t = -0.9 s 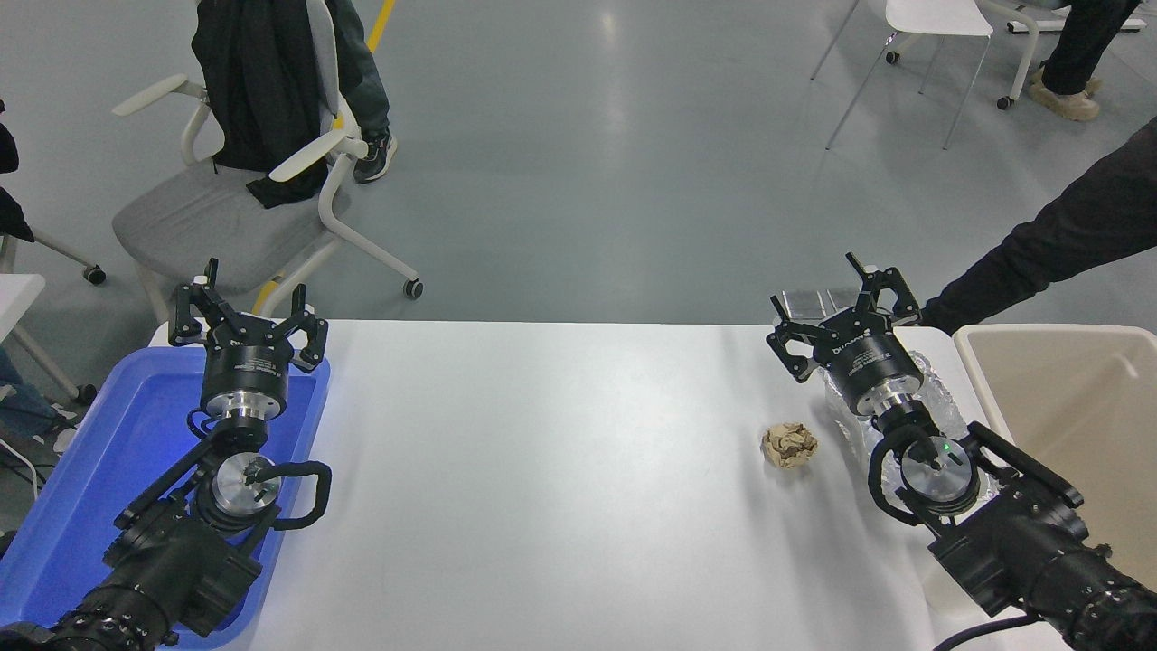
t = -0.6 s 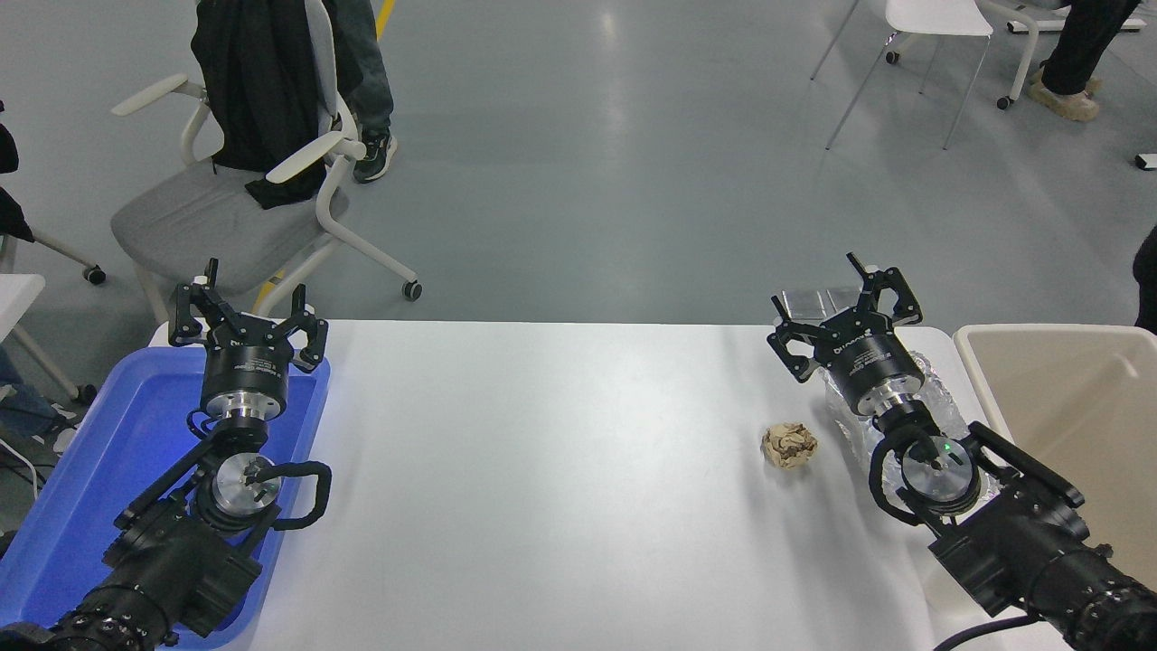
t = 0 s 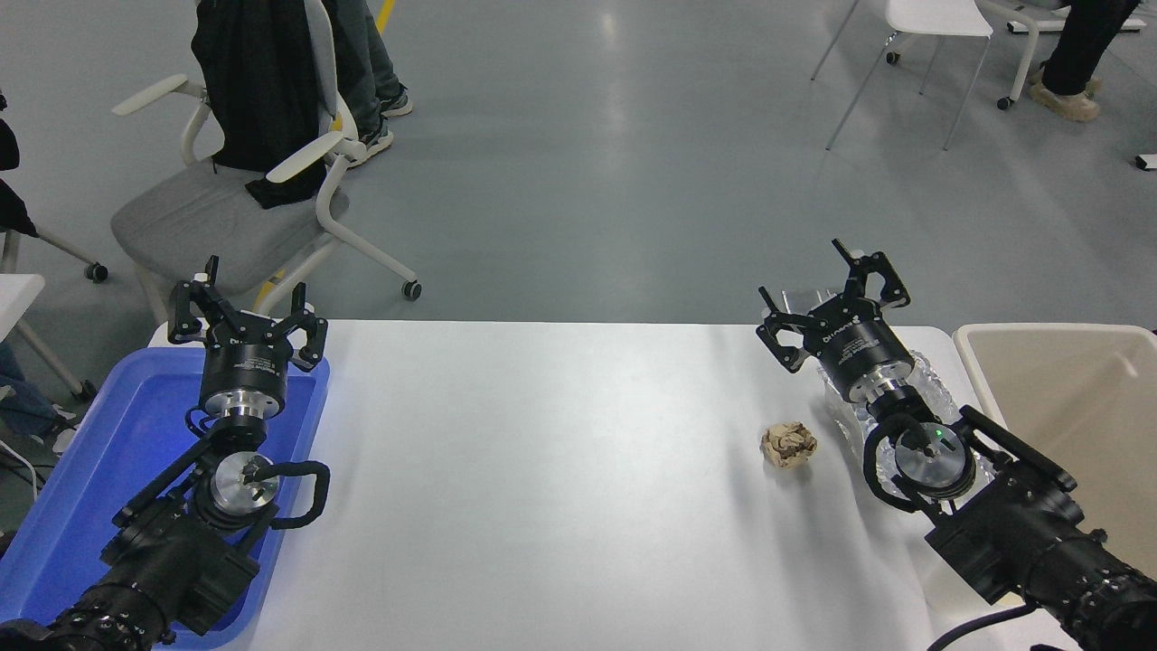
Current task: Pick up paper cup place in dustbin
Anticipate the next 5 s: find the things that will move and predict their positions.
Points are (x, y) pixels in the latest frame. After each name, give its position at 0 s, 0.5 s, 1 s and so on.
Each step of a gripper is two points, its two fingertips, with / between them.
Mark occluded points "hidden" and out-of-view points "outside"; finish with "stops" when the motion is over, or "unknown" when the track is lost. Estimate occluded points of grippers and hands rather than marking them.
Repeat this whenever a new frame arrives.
robot's right gripper: (825, 243)/(761, 288) (770, 157)/(733, 230) (713, 177)/(742, 239) (723, 288)/(796, 305) (795, 355)/(890, 357) (894, 360)/(998, 359) (1107, 455)/outside (1042, 517)/(1131, 512) (1004, 555)/(1085, 553) (1022, 566)/(1022, 566) (1022, 566)/(1022, 566)

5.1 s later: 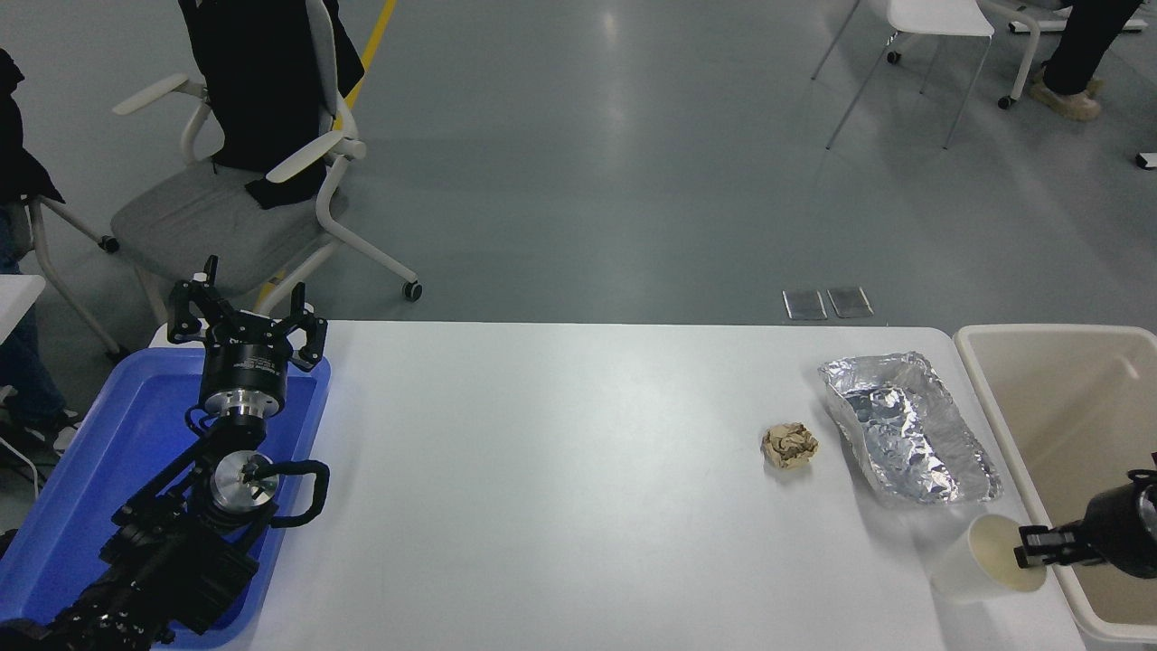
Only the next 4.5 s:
white paper cup: (989, 559) (1062, 473) (1114, 392) (1150, 380) hidden (1140, 434) (1117, 465) hidden hidden hidden
robot's right gripper: (1028, 562)/(1028, 562) (1099, 479)/(1099, 479) outside outside outside outside (1105, 471)/outside (1071, 414)/outside (940, 357)/(1028, 364) (806, 370)/(903, 372)

